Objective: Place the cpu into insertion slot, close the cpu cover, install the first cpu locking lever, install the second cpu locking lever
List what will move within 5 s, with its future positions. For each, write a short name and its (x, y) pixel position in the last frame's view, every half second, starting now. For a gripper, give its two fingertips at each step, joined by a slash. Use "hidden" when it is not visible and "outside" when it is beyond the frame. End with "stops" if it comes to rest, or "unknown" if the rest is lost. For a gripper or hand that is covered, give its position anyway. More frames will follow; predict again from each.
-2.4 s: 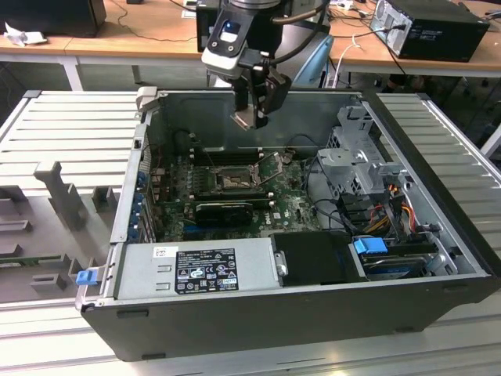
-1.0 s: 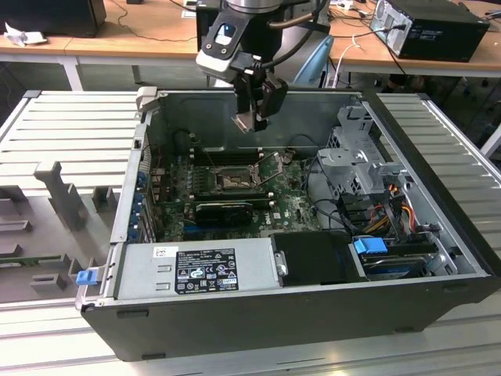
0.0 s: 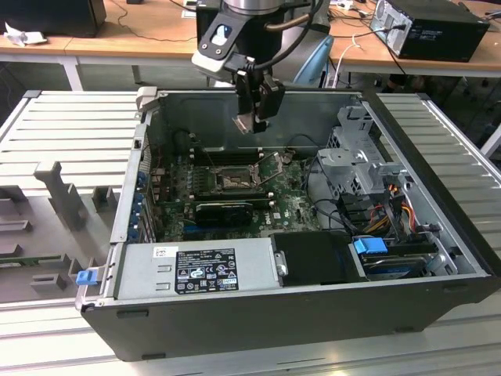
square silver CPU: (250, 121) (251, 122) (252, 123) (252, 124) (253, 126) (253, 128) (252, 131) (252, 133) stops
gripper: (257, 132)/(246, 117) (257, 133)/(246, 117) (257, 134)/(247, 118) (256, 135)/(248, 119) (256, 136)/(249, 120) (256, 138)/(250, 121) (255, 142)/(249, 125) (255, 144)/(249, 127) stops

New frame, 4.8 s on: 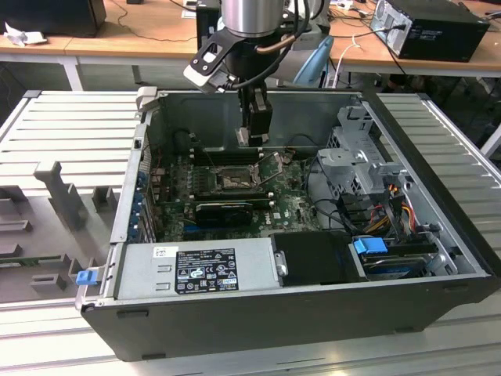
square silver CPU: (251, 136) (251, 137) (251, 138) (251, 140) (250, 144) (248, 150) (247, 156) (245, 161) (244, 168) (243, 172) (240, 174)
gripper: (254, 147)/(249, 130) (254, 148)/(249, 131) (254, 149)/(249, 132) (253, 150)/(250, 134) (251, 155)/(250, 138) (249, 161)/(247, 144) (247, 166)/(246, 149) (246, 171)/(244, 154) (245, 178)/(242, 161) (243, 180)/(241, 163) (240, 185)/(238, 168)

